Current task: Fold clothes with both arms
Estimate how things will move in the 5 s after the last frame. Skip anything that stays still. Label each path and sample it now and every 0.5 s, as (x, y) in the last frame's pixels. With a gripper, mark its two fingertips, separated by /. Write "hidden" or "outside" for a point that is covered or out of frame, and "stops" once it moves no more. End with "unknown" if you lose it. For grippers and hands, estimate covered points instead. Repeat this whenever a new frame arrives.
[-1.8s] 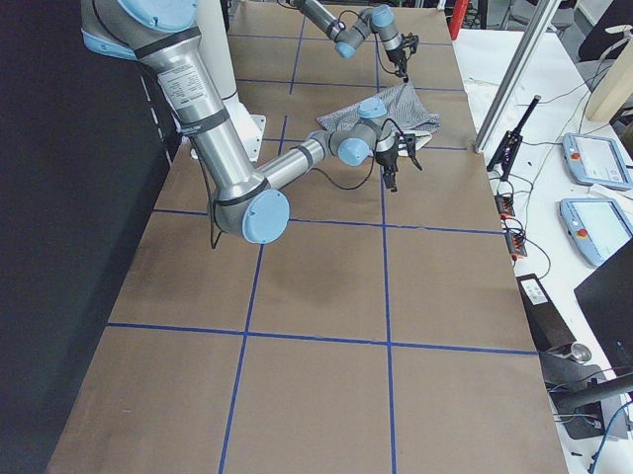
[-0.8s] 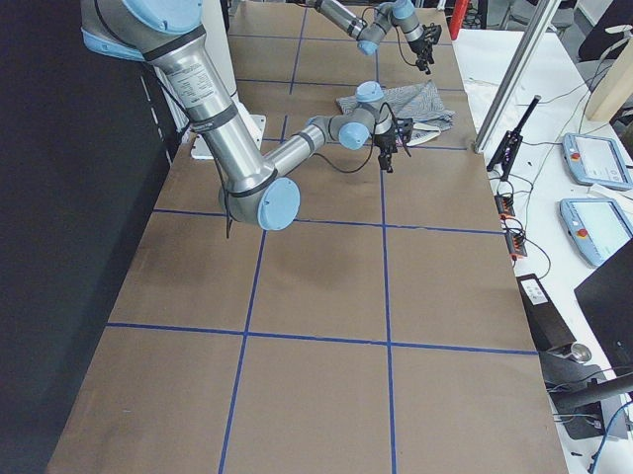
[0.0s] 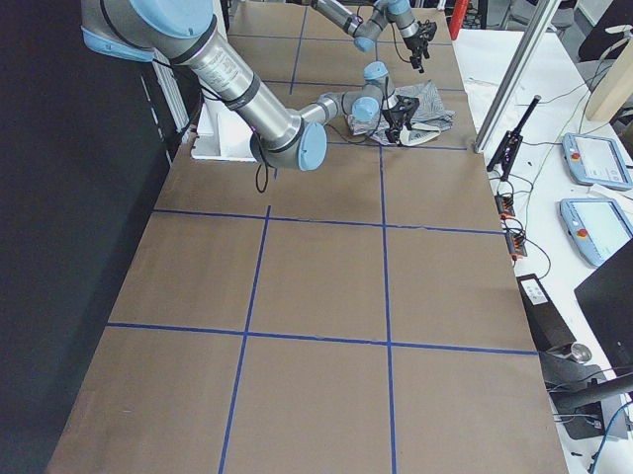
striped shirt with white collar: (404, 117) (404, 117) (404, 117) (404, 117) (400, 122) (395, 131) (389, 140) (385, 143) stops
robot's right gripper: (410, 132)/(401, 146) (408, 132)/(399, 146) (407, 134)/(400, 147) (406, 139)/(404, 143) (404, 138)/(403, 139) (387, 150)/(386, 152) (372, 168)/(371, 169) (365, 171)/(363, 175) (353, 157)/(351, 174) (340, 139)/(341, 151) (327, 138)/(331, 146)

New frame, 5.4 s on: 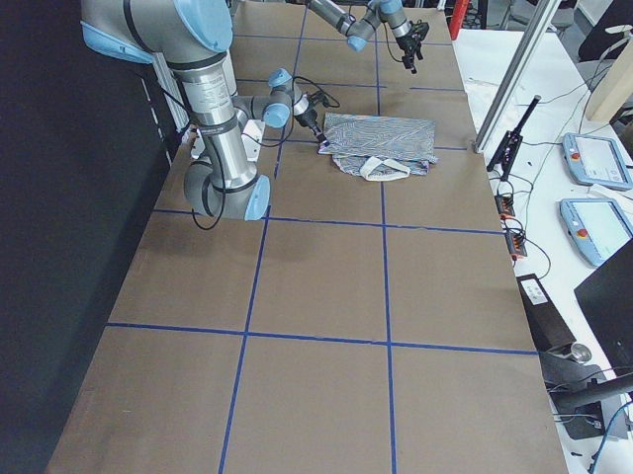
robot's right gripper: (325, 140)/(328, 146) (326, 145)/(328, 147) (324, 142)/(327, 145) (322, 144)/(324, 147) (327, 147)/(327, 148) (330, 154)/(330, 154) (319, 162)/(319, 162) (315, 156)/(317, 162) (329, 147)/(332, 161) (343, 151)/(346, 163) (343, 162)/(347, 173)

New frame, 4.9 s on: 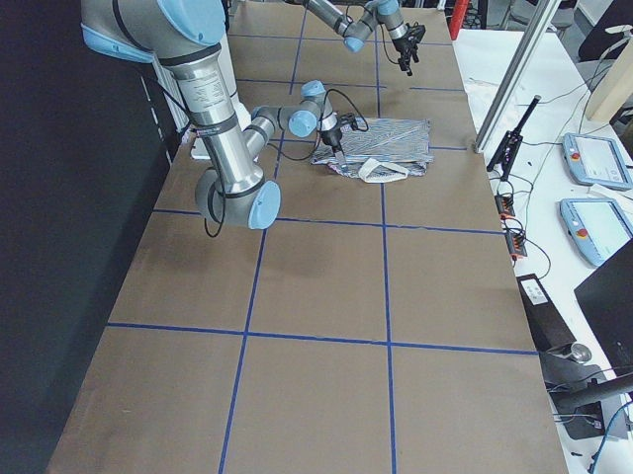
robot's left gripper: (415, 66)/(409, 78) (415, 66)/(409, 78) (415, 66)/(409, 77) (397, 76)/(392, 83) (354, 104)/(355, 108) (337, 117)/(339, 119) (331, 116)/(333, 119) (327, 118)/(329, 120) stops
robot's right gripper: (342, 160)/(346, 171) (350, 168)/(355, 179) (348, 167)/(353, 180) (348, 142)/(346, 161) (349, 135)/(344, 156) (350, 136)/(345, 157) (350, 138)/(345, 158) (349, 140)/(345, 160) stops

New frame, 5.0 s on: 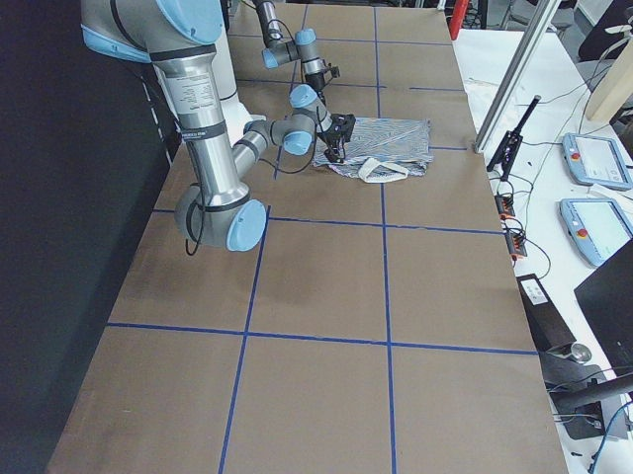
striped shirt with white collar: (375, 146) (375, 146) (375, 146) (375, 146) (374, 146) (361, 142) (345, 138) (331, 133) (336, 135) (342, 136) (346, 137)
robot's left gripper: (324, 121)/(325, 121) (324, 120)/(324, 120) (324, 120)/(324, 120) (324, 120)/(324, 120) (324, 120)/(324, 120) (322, 117)/(322, 117) (307, 82)/(307, 82) (301, 78)/(301, 79) (323, 82)/(323, 82) (350, 89)/(350, 89) (360, 99)/(360, 99)
robot's right gripper: (348, 142)/(342, 162) (342, 156)/(335, 171) (337, 161)/(331, 174) (333, 162)/(328, 174) (331, 166)/(330, 168) (330, 161)/(330, 162) (311, 136)/(310, 137) (306, 137)/(305, 138) (325, 134)/(325, 135) (346, 143)/(346, 144) (355, 149)/(355, 150)

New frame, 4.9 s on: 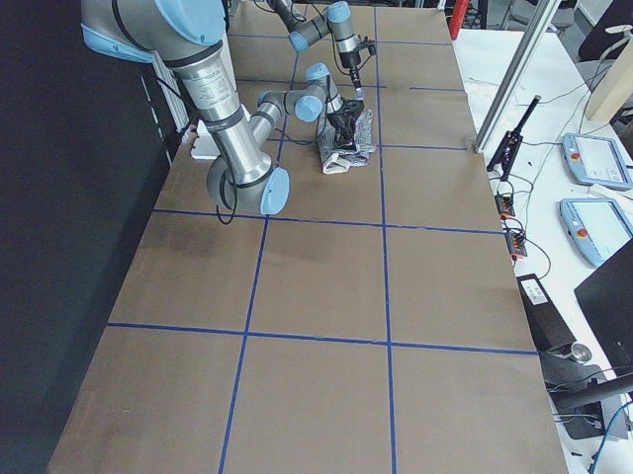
robot's left gripper: (359, 97)/(359, 98) (361, 102)/(361, 103) (363, 97)/(363, 100) (370, 82)/(366, 91) (370, 82)/(366, 90) (370, 82)/(366, 90) (370, 82)/(366, 90) (370, 82)/(365, 90) (369, 83)/(365, 91) (361, 95)/(358, 104) (355, 109)/(352, 120)
robot's right gripper: (354, 147)/(354, 148) (356, 153)/(356, 154) (362, 139)/(357, 150) (358, 127)/(352, 142) (342, 133)/(340, 146) (337, 139)/(336, 152) (355, 147)/(355, 159) (387, 152)/(387, 163) (387, 137)/(386, 150) (365, 133)/(364, 148) (362, 133)/(361, 148)

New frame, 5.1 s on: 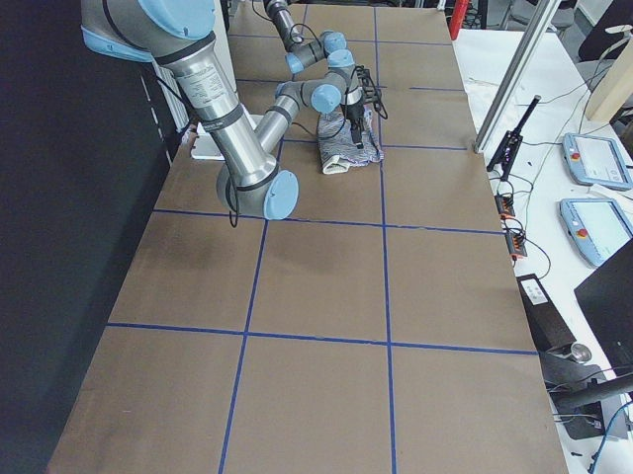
robot's left gripper: (354, 111)/(352, 122) (358, 111)/(356, 122) (378, 97)/(376, 110) (391, 87)/(389, 100) (389, 88)/(385, 100) (388, 89)/(384, 100) (387, 89)/(384, 101) (387, 89)/(384, 100) (387, 88)/(384, 100) (379, 79)/(374, 89) (378, 42)/(369, 53)
robot's right gripper: (362, 133)/(361, 148) (361, 132)/(360, 148) (361, 132)/(360, 148) (360, 132)/(359, 148) (347, 134)/(345, 149) (338, 137)/(335, 153) (331, 147)/(329, 162) (330, 151)/(328, 166) (332, 148)/(331, 164) (347, 141)/(348, 157) (369, 178)/(376, 196)

